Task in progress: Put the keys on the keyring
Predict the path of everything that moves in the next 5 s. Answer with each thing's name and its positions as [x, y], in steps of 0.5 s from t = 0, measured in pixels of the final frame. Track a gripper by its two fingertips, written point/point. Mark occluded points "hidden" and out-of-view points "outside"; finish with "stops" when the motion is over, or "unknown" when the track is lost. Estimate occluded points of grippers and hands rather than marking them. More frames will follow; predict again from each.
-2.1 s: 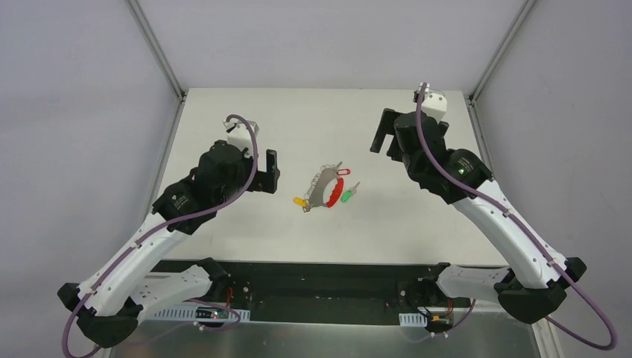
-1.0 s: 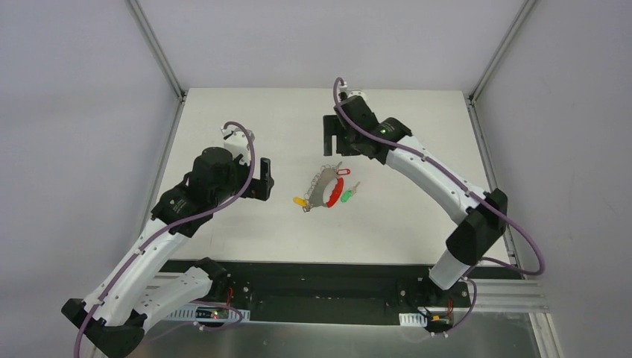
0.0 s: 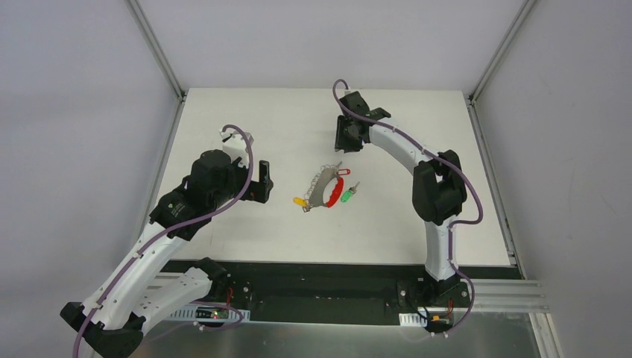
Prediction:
metal keyring holder with red handle and attached tags: [325, 188] [325, 188] [325, 188] [325, 188] [325, 188] [325, 194] [320, 199] [310, 204] stops
robot's right gripper: [337, 150]/[344, 150] [331, 155]/[338, 155] [328, 156]/[335, 157] [324, 159]/[333, 160] [322, 165]/[331, 165] [325, 171]/[329, 172] [326, 177]/[331, 177] [327, 172]/[327, 172] [330, 182]/[336, 181] stops

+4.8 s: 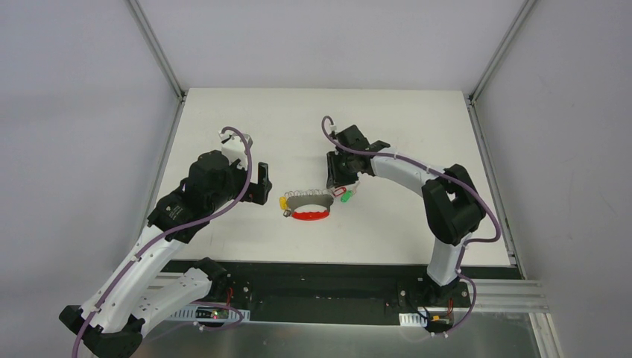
robot's right gripper: [328, 186]/[335, 185] [328, 188]/[336, 187] [326, 197]/[334, 196] [323, 219]/[330, 216] [327, 199]/[335, 197] [327, 205]/[336, 203] [322, 206]/[330, 205] [313, 204]/[322, 202] [315, 207]/[323, 205] [317, 207]/[323, 205] [321, 203]/[324, 202]

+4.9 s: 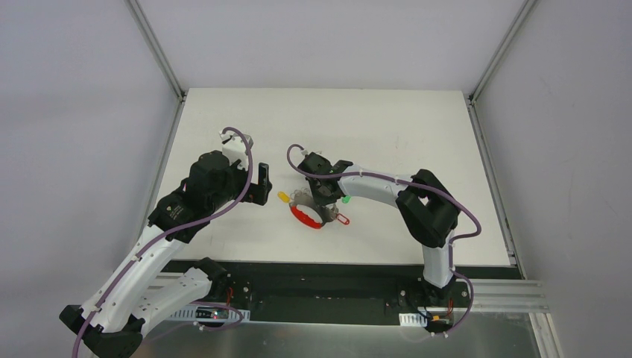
robot's left gripper: [240, 175]/[271, 184] [240, 175]/[271, 184] [240, 175]/[270, 184] [244, 175]/[272, 189] [267, 183]/[285, 208] [281, 189]/[290, 213] [290, 191]/[292, 204] [302, 190]/[301, 201] [303, 196]/[301, 204] stops
robot's right gripper: [321, 204]/[324, 203] [326, 202]/[326, 202] [327, 201]/[327, 201] [318, 202]/[319, 201] [315, 206]/[315, 206] [319, 207]/[319, 207] [314, 208]/[314, 208] [313, 206]/[314, 206] [310, 200]/[310, 199] [307, 200]/[307, 200] [305, 203]/[305, 203]

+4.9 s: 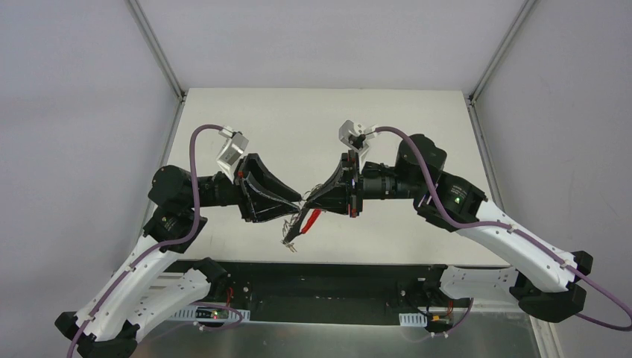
metal keyring holder with red handle and attached tags: [303, 218] [301, 217] [294, 226] [295, 225] [297, 221] [296, 219] [293, 221] stops
robot's right gripper: [306, 203]/[306, 202] [305, 203]/[305, 202] [301, 202]/[301, 201] [301, 202]/[301, 201] [303, 207]/[304, 199] [317, 207]/[319, 194] [301, 208]/[303, 198] [298, 207]/[300, 198] [295, 205]/[297, 197] [295, 213]/[297, 206] [295, 214]/[296, 209]

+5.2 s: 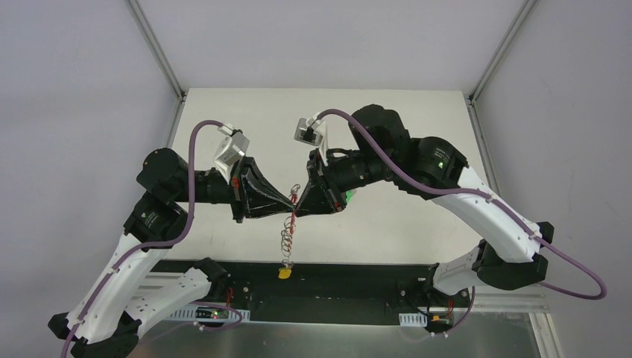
metal keyring holder with red handle and attached tags: [290, 225] [310, 226] [329, 226] [348, 225] [368, 214] [387, 204] [392, 210] [398, 213] [399, 213] [399, 214] [390, 216]
key with green tag: [350, 193] [350, 193] [350, 193] [350, 193] [350, 193] [350, 193] [350, 193] [352, 195] [348, 197] [342, 201] [310, 218]
robot's left gripper: [296, 205]/[296, 205] [297, 205]/[297, 208] [289, 181]/[290, 205] [311, 171]/[321, 181] [333, 184]/[348, 186] [340, 189]/[356, 185] [346, 193]/[358, 190] [351, 192]/[360, 190] [351, 194]/[355, 193] [335, 204]/[339, 203] [301, 218]/[305, 217]
robot's right gripper: [295, 212]/[296, 210] [297, 215]/[297, 215] [318, 226]/[318, 225] [355, 211]/[356, 211] [376, 201]/[376, 200] [391, 196]/[391, 196] [400, 199]/[400, 199] [405, 203]/[406, 203] [409, 205]/[409, 205] [406, 208]/[406, 207] [396, 209]/[397, 208]

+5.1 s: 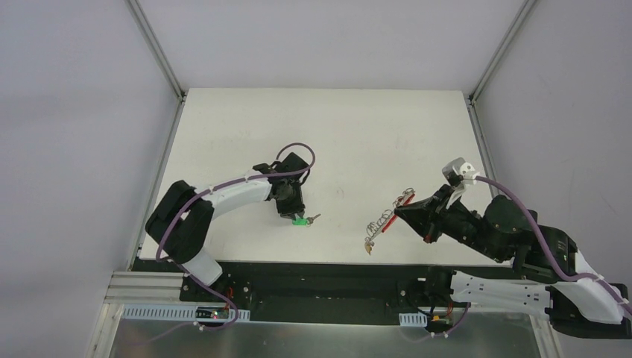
metal keyring holder with red handle and attached tags: [389, 217] [384, 216] [383, 216] [384, 217] [383, 218] [382, 217] [375, 216] [361, 212] [343, 207] [333, 205] [324, 206]
key with green tag: [305, 221] [304, 221] [304, 221] [304, 221] [304, 220] [304, 218] [302, 213] [301, 202] [302, 203] stops
robot's left gripper: [297, 217]/[303, 216] [302, 223]/[314, 221] [300, 233]/[313, 230] [300, 229]/[311, 226] [304, 225]/[310, 223] [304, 221]/[304, 221] [304, 214]/[304, 214] [302, 197]/[302, 196] stops
robot's right gripper: [395, 208]/[395, 208] [389, 207]/[389, 207] [387, 208]/[387, 208] [388, 209]/[388, 208] [387, 209]/[387, 209] [387, 209]/[387, 209] [381, 210]/[381, 209] [362, 208]/[363, 207] [344, 200]/[344, 200] [339, 197]/[339, 197] [326, 198]/[327, 198]

